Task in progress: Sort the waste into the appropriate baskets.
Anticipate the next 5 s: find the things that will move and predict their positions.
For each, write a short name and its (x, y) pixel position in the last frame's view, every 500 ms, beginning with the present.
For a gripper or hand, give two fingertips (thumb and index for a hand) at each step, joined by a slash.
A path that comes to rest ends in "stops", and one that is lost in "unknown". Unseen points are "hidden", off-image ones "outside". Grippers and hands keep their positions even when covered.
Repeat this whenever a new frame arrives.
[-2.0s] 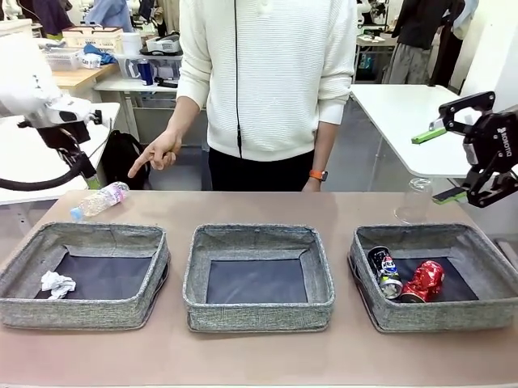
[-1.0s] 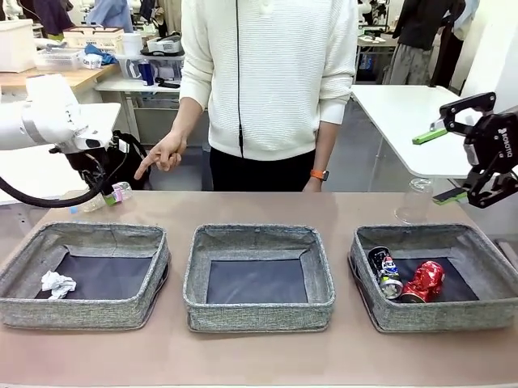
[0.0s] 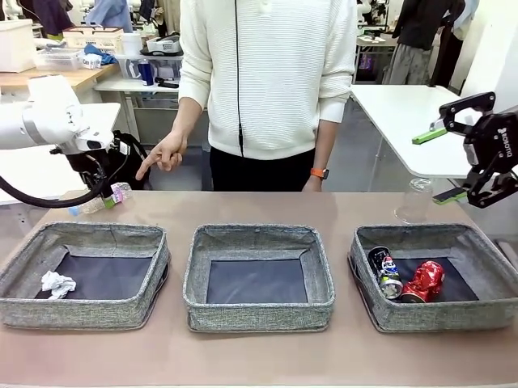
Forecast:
clear plastic bottle with blue cap: (100, 199) (98, 196) (97, 192) (87, 147) (101, 147) (102, 136) (144, 112) (209, 78) (247, 60) (256, 51) (257, 53)
hand on the left: (165, 163)/(138, 179) (164, 164)/(137, 179) (164, 165)/(136, 179) (185, 186)/(171, 197) (180, 194)/(173, 205) (186, 194)/(179, 206) (194, 194)/(188, 205) (206, 194)/(201, 205) (225, 193)/(217, 204) (227, 192)/(220, 204) (222, 192)/(215, 204)
hand on the right: (303, 192)/(308, 203) (301, 192)/(307, 203) (299, 192)/(306, 203) (288, 192)/(295, 202) (284, 192)/(291, 202) (283, 192)/(290, 202) (291, 192)/(297, 203) (303, 192)/(308, 204) (312, 193)/(317, 205) stops
robot's left gripper: (106, 204)/(102, 201) (105, 202)/(101, 198) (103, 196)/(100, 194) (91, 150)/(85, 150) (109, 147)/(100, 149) (103, 141)/(94, 143) (152, 115)/(141, 117) (222, 96)/(209, 99) (266, 75)/(252, 79) (269, 67)/(254, 71) (270, 69)/(256, 72)

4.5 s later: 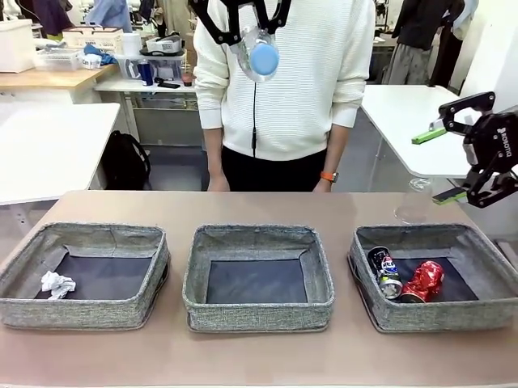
clear plastic bottle with blue cap: (256, 51) (257, 53) (257, 53) (257, 53) (257, 53) (257, 53) (257, 53) (240, 136) (235, 220) (237, 229) (253, 255)
hand on the left: (227, 192)/(220, 204) (222, 192)/(215, 204) (218, 192)/(211, 204) (229, 180)/(230, 194) (241, 170)/(244, 188) (248, 168)/(242, 192) (248, 166)/(240, 191) stops
robot's left gripper: (269, 67)/(254, 71) (270, 69)/(256, 72) (270, 69)/(256, 72) (270, 69)/(256, 72) (270, 69)/(256, 72) (270, 69)/(256, 72) (271, 69)/(257, 72) (256, 133)/(244, 135) (247, 215)/(236, 216) (249, 223)/(238, 224) (257, 219)/(232, 221)

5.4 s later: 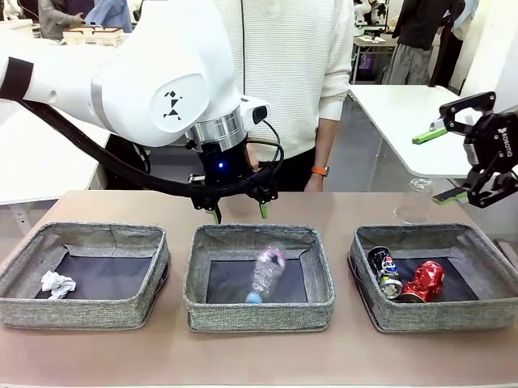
clear plastic bottle with blue cap: (266, 276) (285, 280) (289, 280) stops
hand on the left: (244, 165)/(236, 189) (233, 170)/(228, 190) (217, 179)/(212, 195) (200, 189)/(194, 202) (195, 192)/(189, 204) (198, 192)/(191, 204) (213, 192)/(207, 204) (216, 192)/(209, 204) (217, 192)/(209, 204) (215, 192)/(209, 204) (212, 192)/(205, 204)
hand on the right: (304, 192)/(310, 203) (301, 192)/(307, 202) (293, 192)/(299, 202) (284, 192)/(291, 202) (285, 192)/(291, 202) (290, 192)/(296, 202) (300, 192)/(306, 203) (304, 192)/(309, 203) (304, 191)/(310, 202) (326, 174)/(341, 182) (349, 163)/(380, 170)
robot's left gripper: (265, 215)/(223, 219) (267, 211)/(221, 217) (213, 166)/(169, 189) (112, 109)/(95, 162) (68, 135)/(59, 192) (81, 126)/(71, 183) stops

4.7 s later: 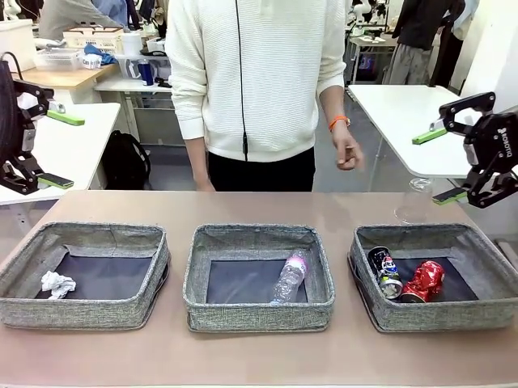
hand on the right: (341, 162)/(361, 169) (355, 163)/(393, 171) stops
robot's right gripper: (436, 199)/(415, 144) (436, 199)/(415, 144) (437, 201)/(415, 146) (483, 221)/(463, 199) (516, 201)/outside (516, 162)/outside (505, 149)/outside (485, 162)/(499, 170) (465, 157)/(482, 171) (453, 170)/(465, 190) (440, 179)/(444, 198)

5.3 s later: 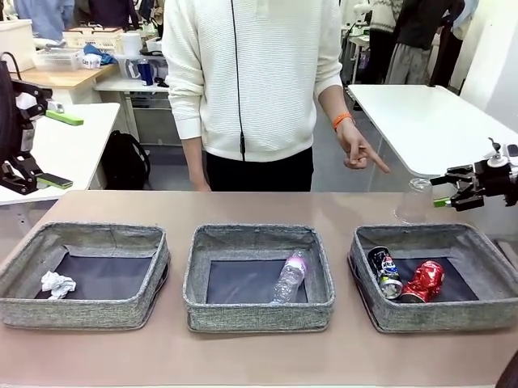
clear plastic cup: (414, 202) (414, 202) (414, 202) (414, 202) (413, 202) (417, 194) (434, 173) (450, 152) (467, 131) (462, 126) (424, 113)
hand on the left: (210, 192)/(203, 204) (210, 192)/(203, 204) (210, 192)/(203, 204) (210, 192)/(203, 204) (210, 192)/(203, 204) (210, 192)/(203, 204) (205, 192)/(198, 204) (199, 192)/(192, 204) (193, 192)/(186, 204) (195, 191)/(188, 204) (203, 191)/(196, 203)
hand on the right: (353, 163)/(388, 171) (353, 164)/(388, 172) (353, 164)/(388, 172) (353, 165)/(388, 173) (353, 165)/(388, 174) (352, 166)/(386, 175) (332, 174)/(358, 183) (313, 181)/(330, 191) (293, 189)/(302, 199) (291, 192)/(297, 201) (296, 192)/(302, 202)
robot's right gripper: (432, 183)/(436, 202) (417, 187)/(420, 205) (411, 189)/(414, 205) (409, 193)/(411, 204) (409, 197)/(409, 198) (413, 185)/(413, 189) (439, 136)/(437, 138) (448, 127)/(446, 130) (448, 127)/(446, 130) (459, 127)/(457, 130) (434, 113)/(428, 114)

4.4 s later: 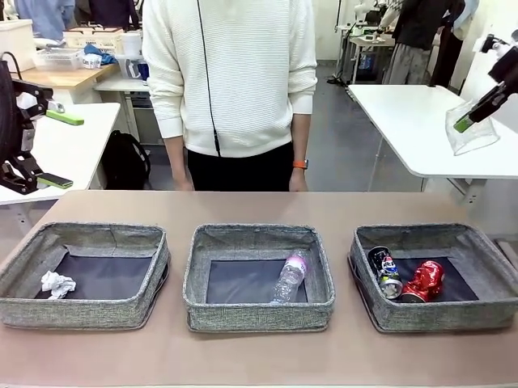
clear plastic cup: (469, 129) (431, 115) (379, 102) (323, 95) (304, 98) (276, 98) (257, 96) stops
hand on the left: (193, 192)/(187, 204) (201, 191)/(195, 203) (206, 191)/(200, 203) (208, 191)/(201, 203) (209, 191)/(203, 203) (211, 191)/(205, 203) stops
hand on the right: (290, 192)/(296, 201) (295, 192)/(301, 202) (298, 192)/(304, 202) (298, 192)/(305, 202) (299, 192)/(306, 202) (300, 192)/(307, 202) (301, 192)/(307, 202) (300, 192)/(307, 202) (298, 192)/(305, 202) (297, 191)/(303, 200) (278, 176)/(284, 180)
robot's right gripper: (459, 127)/(457, 130) (446, 117)/(440, 118) (369, 101)/(359, 101) (310, 87)/(299, 88) (305, 92)/(293, 94) (261, 96)/(248, 96) (265, 94)/(250, 93) stops

